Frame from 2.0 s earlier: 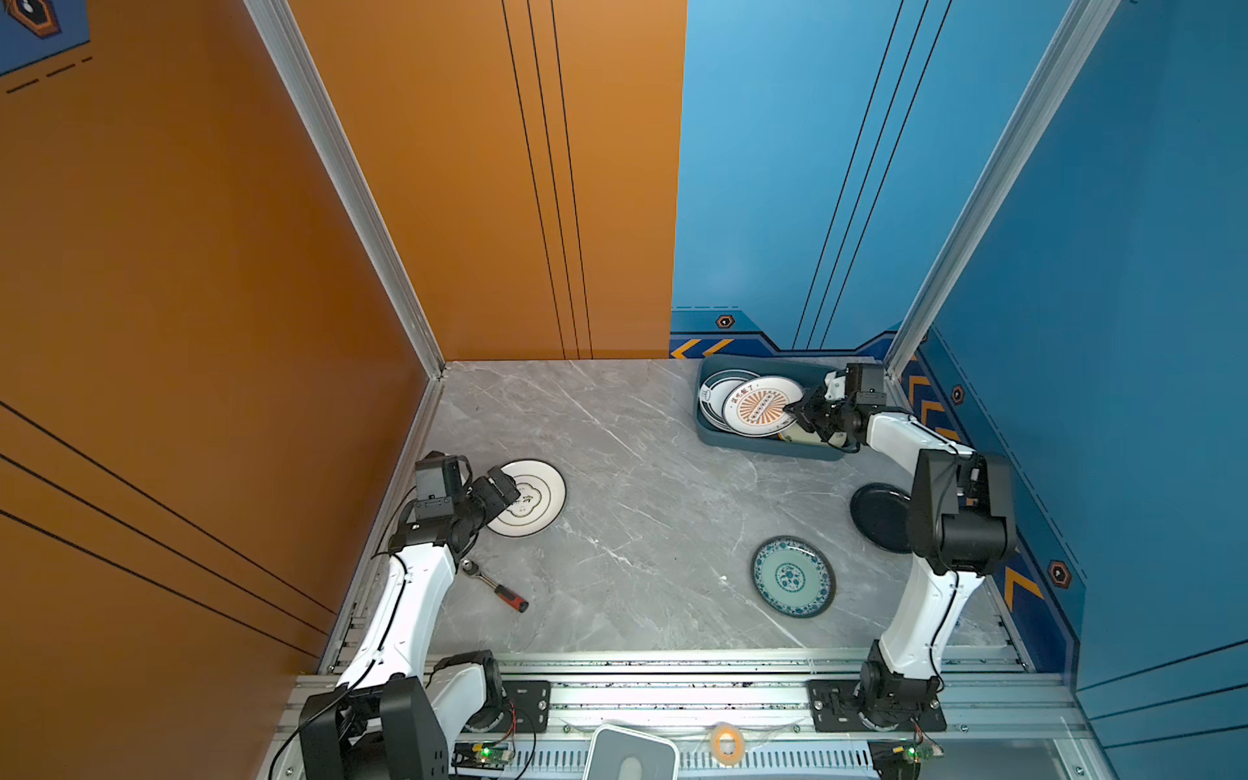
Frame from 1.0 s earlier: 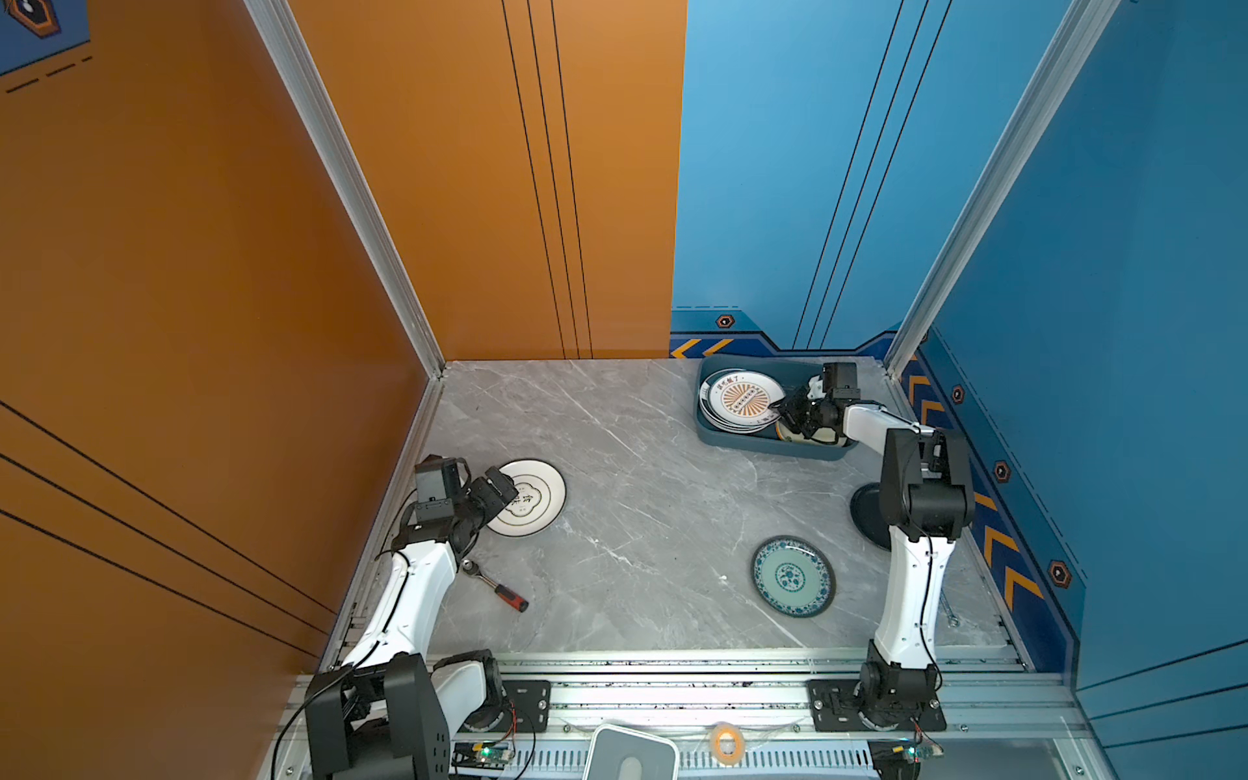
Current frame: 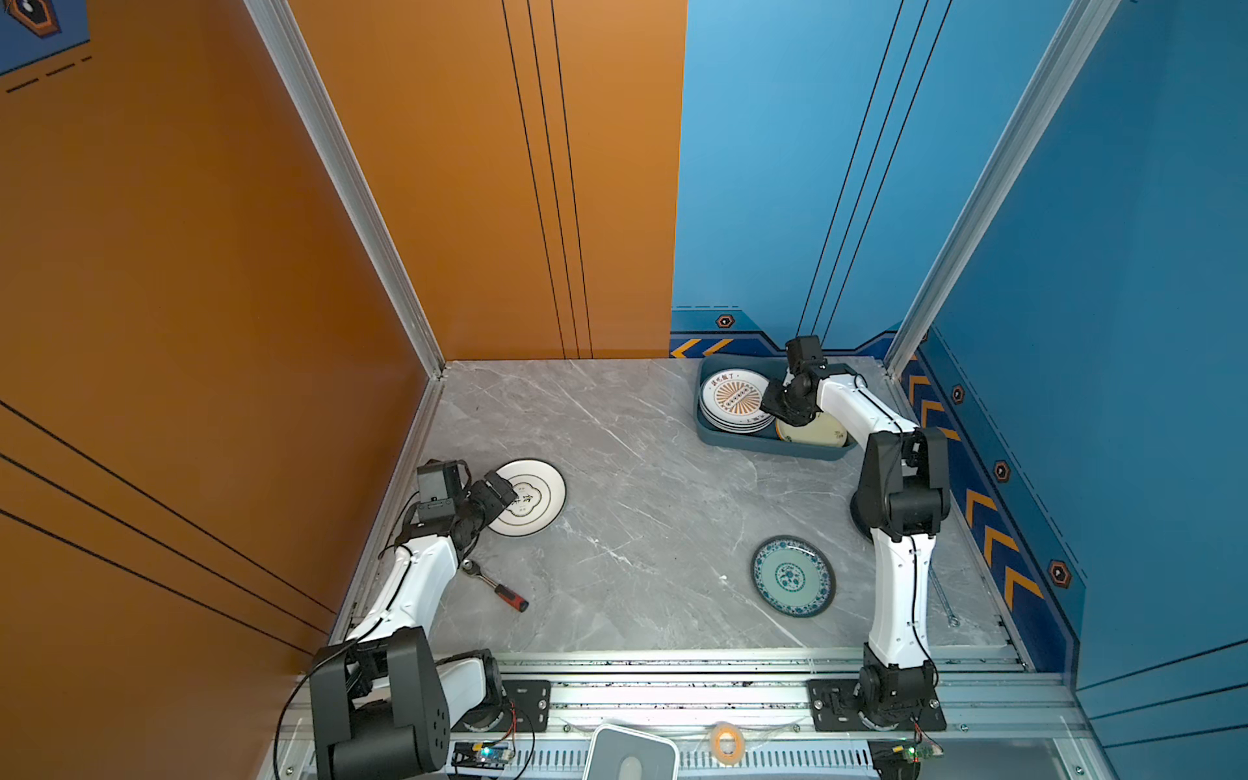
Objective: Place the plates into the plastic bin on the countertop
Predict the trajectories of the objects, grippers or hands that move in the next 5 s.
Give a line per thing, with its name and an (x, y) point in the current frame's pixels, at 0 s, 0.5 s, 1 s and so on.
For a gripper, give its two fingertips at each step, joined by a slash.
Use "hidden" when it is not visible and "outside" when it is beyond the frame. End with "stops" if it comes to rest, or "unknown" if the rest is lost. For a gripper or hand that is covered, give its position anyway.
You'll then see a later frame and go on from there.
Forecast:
white plate with dark rings: (523, 497) (523, 497) (523, 497) (534, 487) (546, 479) (558, 474) (587, 478) (612, 458) (636, 460) stops
robot's left gripper: (475, 518)/(509, 485) (473, 522)/(505, 488) (485, 519)/(506, 492) (497, 503)/(508, 488) (511, 497)/(517, 489) (521, 489)/(522, 488) (550, 487)/(551, 485) (573, 466)/(574, 465) (596, 461)/(597, 460) stops
robot's right gripper: (763, 407)/(780, 415) (776, 410)/(794, 419) (778, 425)/(797, 434) (773, 425)/(791, 434) (768, 427)/(785, 435) (765, 428)/(782, 436) (745, 442)/(762, 451) (692, 450)/(715, 465) (676, 455)/(695, 470) (666, 462)/(674, 469) (666, 464)/(670, 468)

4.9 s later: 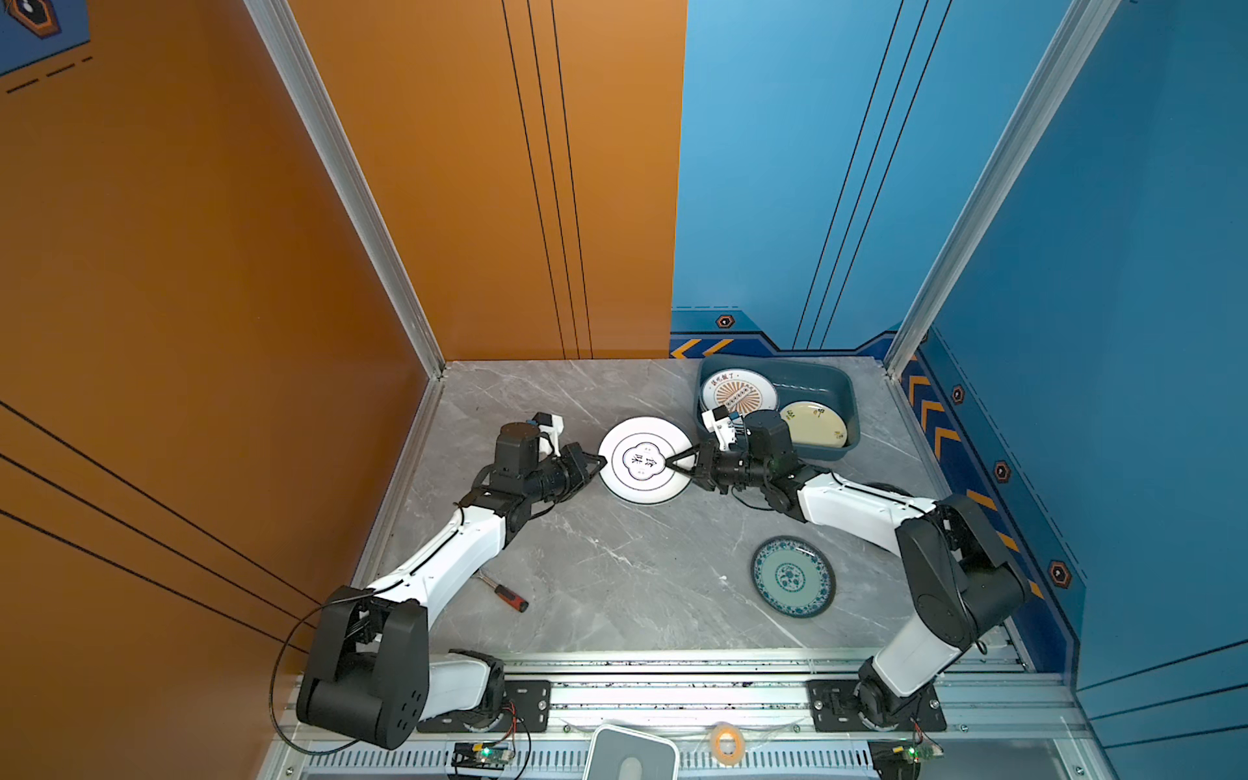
white plate with dark rings: (645, 460) (645, 458) (684, 434) (729, 406) (757, 389) (753, 398) (749, 402) stops
robot's left gripper: (605, 462)/(606, 461) (604, 462)/(606, 460) (596, 471)/(618, 454) (595, 475)/(625, 456) (600, 472)/(631, 455) (599, 474)/(631, 458) (600, 475)/(632, 459) (600, 476)/(632, 460) (599, 476)/(632, 461) (599, 479)/(632, 464) (645, 494)/(682, 487)
robot's right gripper: (666, 463)/(671, 468) (666, 462)/(668, 464) (681, 463)/(683, 464) (766, 408)/(767, 410) (776, 396)/(777, 398) (770, 405)/(772, 407) (767, 401)/(771, 408) (760, 398)/(771, 412) (762, 408)/(777, 421) (769, 414)/(786, 426) (797, 387)/(816, 398)

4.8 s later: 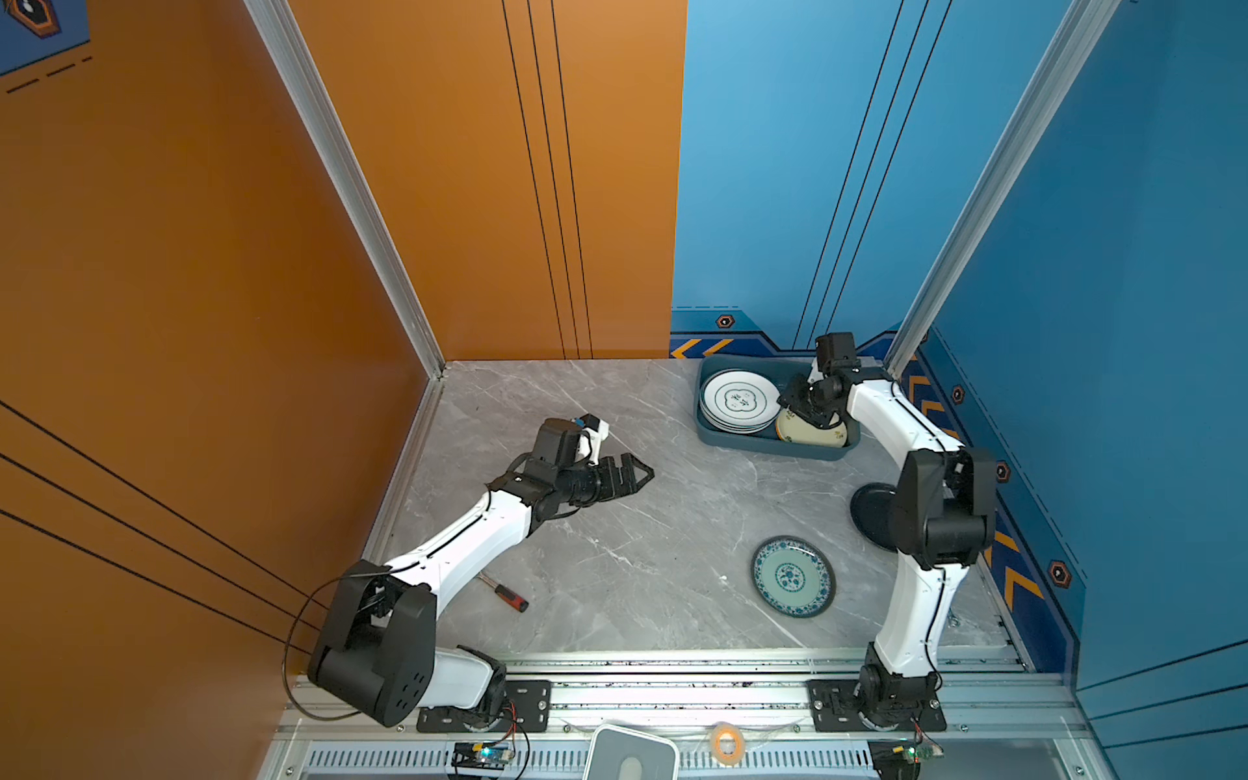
teal patterned plate: (792, 577) (792, 577) (792, 577) (792, 577) (792, 577) (795, 581) (794, 585) (761, 550) (723, 507) (719, 503) (716, 498)
robot's left gripper: (619, 485)/(653, 475) (690, 511)/(726, 511) (727, 550)/(754, 554) (744, 565)/(763, 568) (757, 566)/(767, 568) (761, 567)/(766, 568) (763, 568)/(764, 568) (715, 505)/(716, 505) (690, 496)/(691, 496) (682, 492)/(684, 492) (679, 488)/(680, 488)
robot's right gripper: (779, 400)/(797, 411) (826, 424)/(849, 437) (839, 467)/(861, 482) (837, 475)/(859, 490) (836, 474)/(858, 489) (835, 479)/(856, 494) (829, 485)/(850, 500) (791, 486)/(810, 498) (761, 482)/(778, 489) (748, 485)/(762, 491) (735, 498)/(738, 500)

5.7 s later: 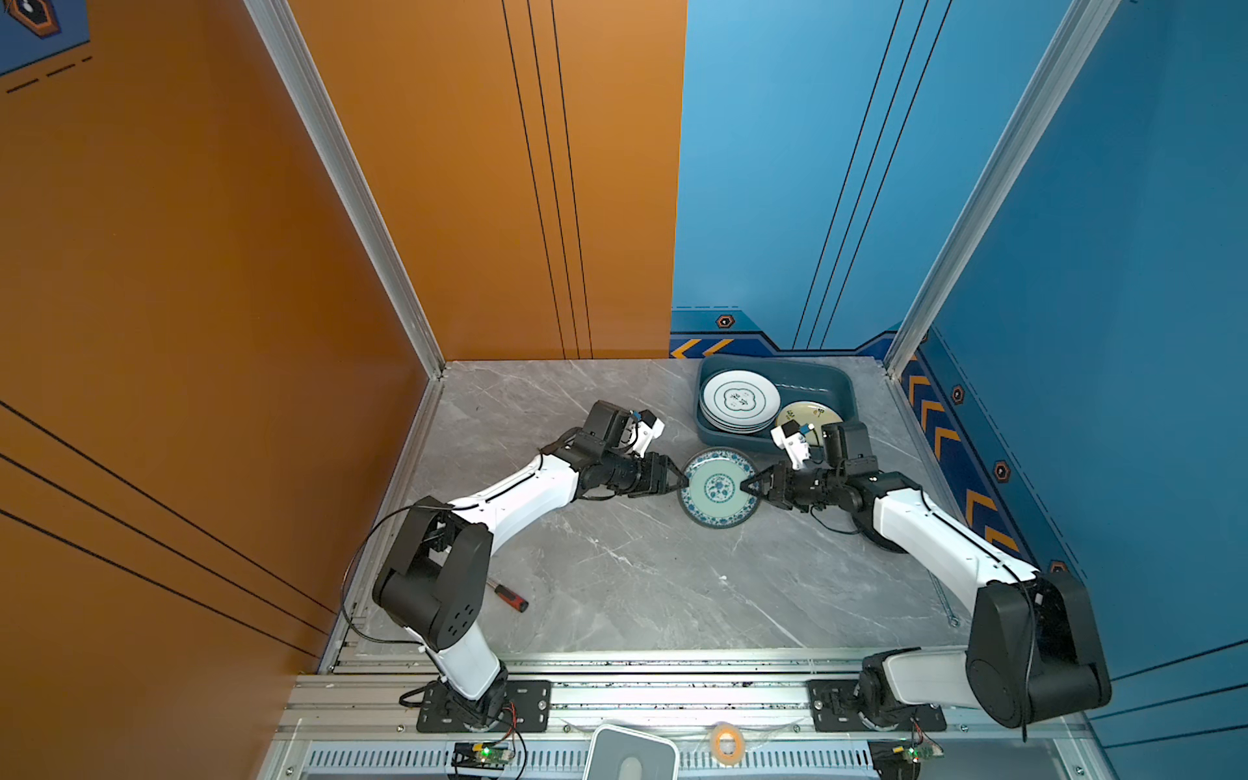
teal patterned plate: (720, 487) (785, 435) (817, 413) (824, 414) (820, 418) (817, 421) stops
robot's left gripper: (667, 486)/(687, 483) (637, 481)/(672, 476) (621, 488)/(657, 483) (619, 491)/(655, 485) (618, 490)/(654, 484) (617, 488)/(652, 482) (617, 488)/(653, 482) (617, 489)/(653, 482) (617, 489)/(653, 482) (622, 492)/(658, 486) (690, 500)/(725, 499)
robot's right gripper: (742, 486)/(744, 488) (804, 430)/(807, 431) (842, 411)/(846, 413) (842, 415)/(846, 417) (834, 420)/(837, 422) (831, 418)/(843, 427) (830, 424)/(845, 432) (826, 435)/(845, 442) (827, 431)/(849, 438) (859, 449)/(885, 459) (911, 528)/(935, 547)

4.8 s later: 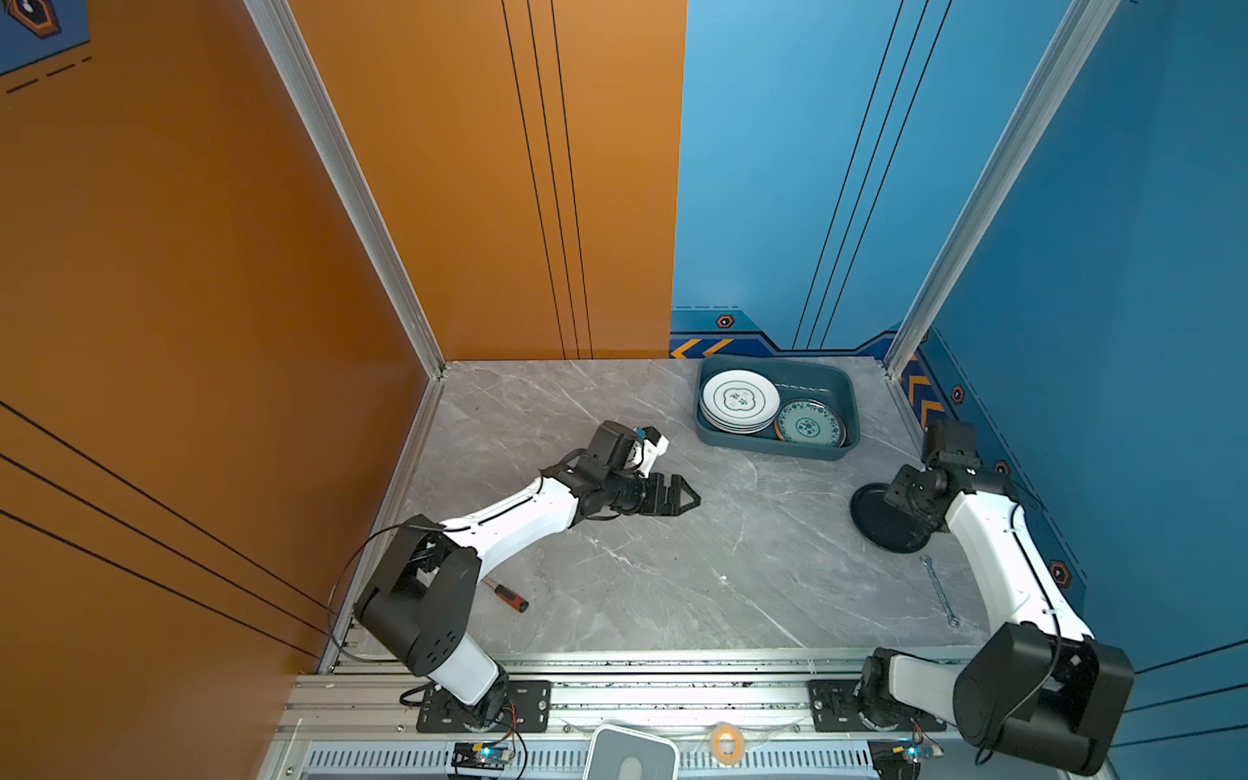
black plate: (889, 517) (889, 517) (889, 517) (888, 515) (877, 508) (837, 502) (779, 498) (738, 489) (716, 481) stops
robot's left gripper: (663, 501)/(698, 501) (710, 487)/(745, 488) (709, 489)/(745, 490) (706, 489)/(742, 489) (697, 490)/(733, 490) (696, 492)/(731, 492) (689, 501)/(721, 498) (695, 505)/(719, 500) (699, 503)/(709, 501) stops
robot's right gripper: (898, 496)/(924, 511) (922, 542)/(942, 565) (914, 535)/(929, 556) (910, 535)/(919, 549) (908, 526)/(910, 530) (883, 518)/(884, 519) (809, 504)/(811, 505) (772, 490)/(773, 491) (748, 484)/(750, 485) (745, 485)/(746, 486) (733, 476)/(745, 482)

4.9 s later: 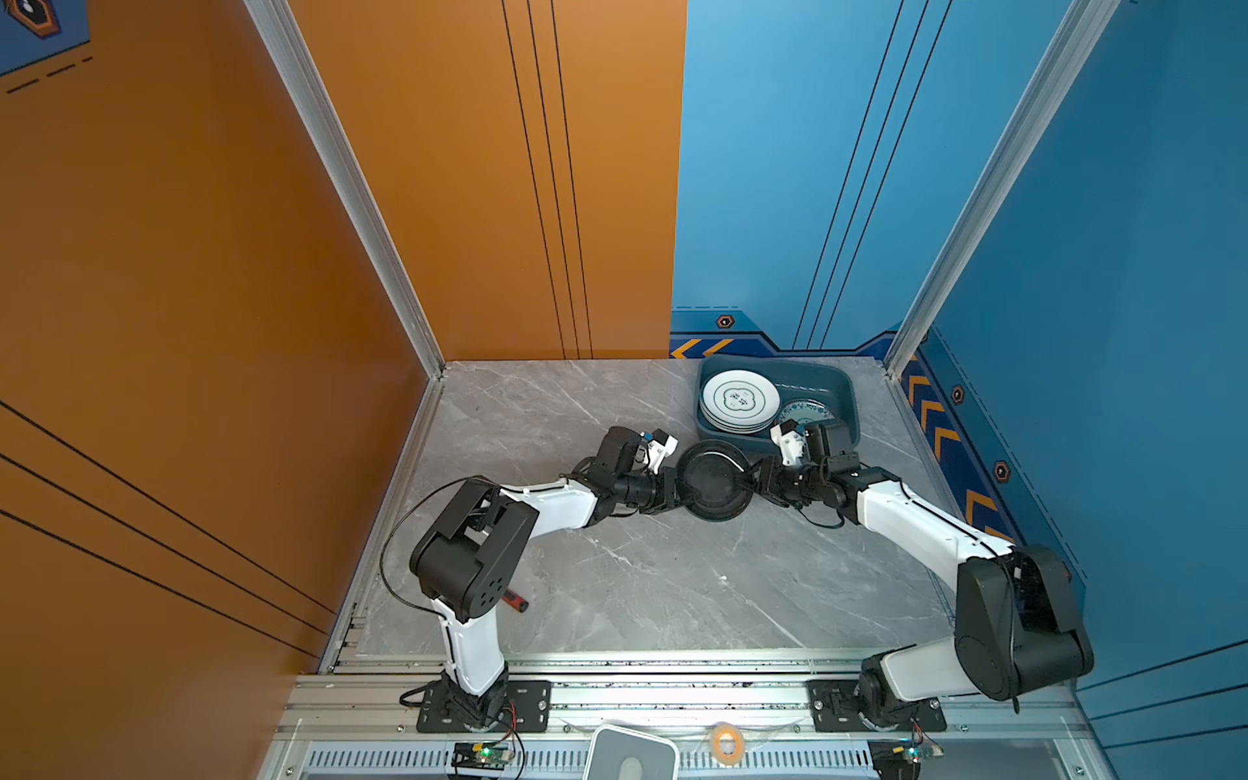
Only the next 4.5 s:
black plate: (714, 482) (710, 478) (707, 477) (737, 460) (780, 440) (820, 424) (819, 421) (815, 421) stops
robot's left gripper: (700, 498)/(702, 497) (698, 497)/(701, 496) (695, 501)/(709, 494) (692, 498)/(715, 489) (664, 496)/(693, 491) (659, 495)/(689, 490) stops
robot's right gripper: (736, 479)/(747, 485) (727, 474)/(731, 476) (724, 473)/(725, 473) (761, 457)/(763, 458) (841, 421)/(843, 423) (851, 425)/(853, 427) (844, 421)/(846, 423) (836, 423)/(842, 428) (829, 426)/(844, 437) (829, 428)/(850, 439)

